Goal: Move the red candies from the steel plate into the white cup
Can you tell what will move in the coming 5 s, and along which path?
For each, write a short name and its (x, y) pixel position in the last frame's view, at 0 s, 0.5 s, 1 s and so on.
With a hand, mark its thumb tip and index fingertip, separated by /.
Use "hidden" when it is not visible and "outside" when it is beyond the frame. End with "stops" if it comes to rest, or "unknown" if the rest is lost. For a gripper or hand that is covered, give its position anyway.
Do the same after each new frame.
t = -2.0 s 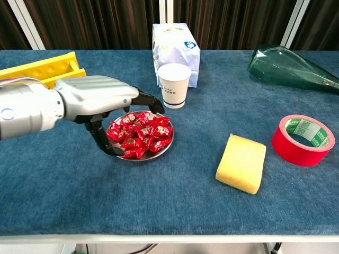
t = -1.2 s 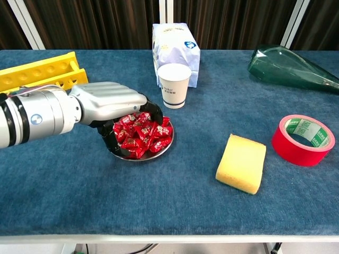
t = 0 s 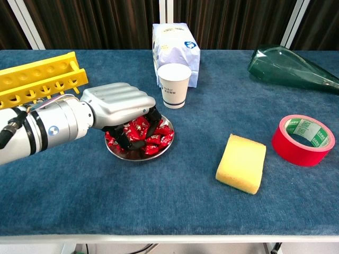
red wrapped candy: (139, 129) (148, 126) (153, 109) (159, 68) (193, 35) (198, 46) (194, 52) (183, 53) hidden hidden hidden
red wrapped candy: (133, 135) (142, 135) (145, 122) (149, 84) (182, 55) (188, 62) (184, 67) (176, 69) (168, 74) hidden hidden
five-fingered robot hand: (144, 143)/(148, 136) (154, 137)/(158, 126) (160, 120)/(164, 108) (166, 81)/(169, 67) (199, 49)/(201, 32) (202, 57)/(204, 41) (198, 63)/(200, 48) (188, 65)/(190, 51) (185, 69)/(191, 59) (186, 69)/(201, 41) (145, 88)/(162, 58)

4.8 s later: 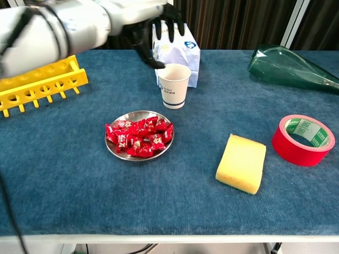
red wrapped candy: (122, 140) (122, 140) (122, 140) (123, 140) (124, 139) (123, 140) (124, 133) (139, 94) (167, 68) hidden hidden
red wrapped candy: (135, 144) (135, 144) (135, 144) (135, 144) (133, 144) (131, 144) (131, 145) (130, 143) stops
five-fingered robot hand: (164, 66)/(182, 35) (115, 121)/(131, 94) (106, 144)/(119, 120) (118, 146)/(128, 124) (122, 147)/(130, 129) (122, 147)/(127, 134) (123, 138)/(127, 129) (137, 99)/(142, 90) (166, 73)/(169, 64) (177, 65)/(183, 56) (164, 76)/(173, 65)

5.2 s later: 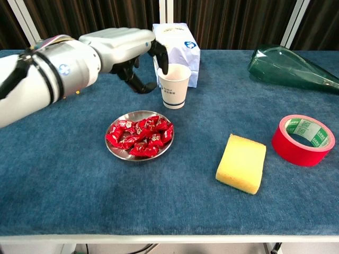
red wrapped candy: (129, 142) (129, 142) (129, 142) (129, 141) (131, 140) (134, 127) (146, 98) (162, 72) (170, 72) hidden hidden
five-fingered robot hand: (156, 85)/(165, 74) (114, 139)/(127, 124) (120, 149)/(133, 132) (123, 149)/(136, 133) (126, 145)/(135, 134) (130, 132)/(138, 120) (142, 103)/(149, 92) (160, 77)/(165, 65) (169, 67)/(177, 50) (165, 76)/(179, 47) (137, 112)/(156, 80)

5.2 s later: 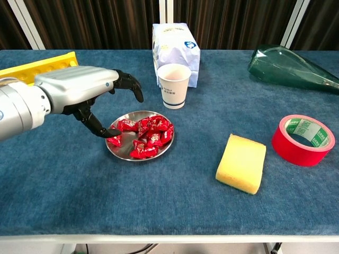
red wrapped candy: (143, 127) (143, 127) (142, 130) (141, 132) (139, 135) (137, 129) (144, 95) (157, 55) (175, 66) (181, 78) (181, 78)
five-fingered robot hand: (121, 132)/(141, 102) (122, 141)/(143, 111) (128, 143)/(145, 119) (132, 140)/(142, 124) (133, 137)/(137, 128) (131, 128)/(133, 122) (137, 94)/(139, 87) (151, 54)/(152, 45) (168, 62)/(169, 53) (166, 67)/(176, 47) (142, 96)/(155, 80)

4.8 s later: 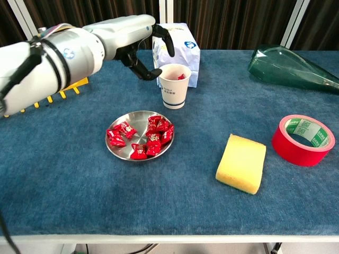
red wrapped candy: (115, 138) (115, 138) (115, 138) (117, 139) (117, 141) (118, 135) (131, 101) (159, 76) (168, 69) (169, 77) (169, 76)
five-fingered robot hand: (161, 71)/(172, 56) (113, 132)/(128, 117) (102, 144)/(115, 128) (110, 146)/(124, 131) (117, 146)/(127, 137) (121, 142)/(125, 131) (135, 107)/(138, 96) (162, 81)/(164, 71) (172, 71)/(175, 59) (165, 76)/(177, 54) (133, 115)/(149, 94)

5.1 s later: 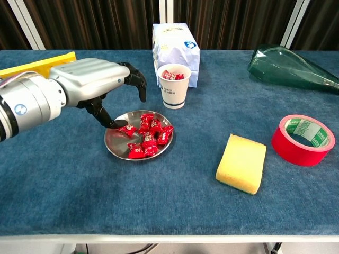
red wrapped candy: (125, 129) (125, 129) (124, 129) (122, 131) (124, 115) (145, 65) (165, 65) (169, 70) stops
five-fingered robot hand: (127, 123)/(144, 102) (117, 133)/(135, 113) (116, 136)/(130, 119) (120, 136)/(126, 125) (124, 119)/(128, 110) (145, 71)/(147, 60) (164, 67)/(168, 56) (165, 72)/(176, 55) (148, 108)/(164, 88) (139, 145)/(157, 125) (141, 162)/(158, 142)

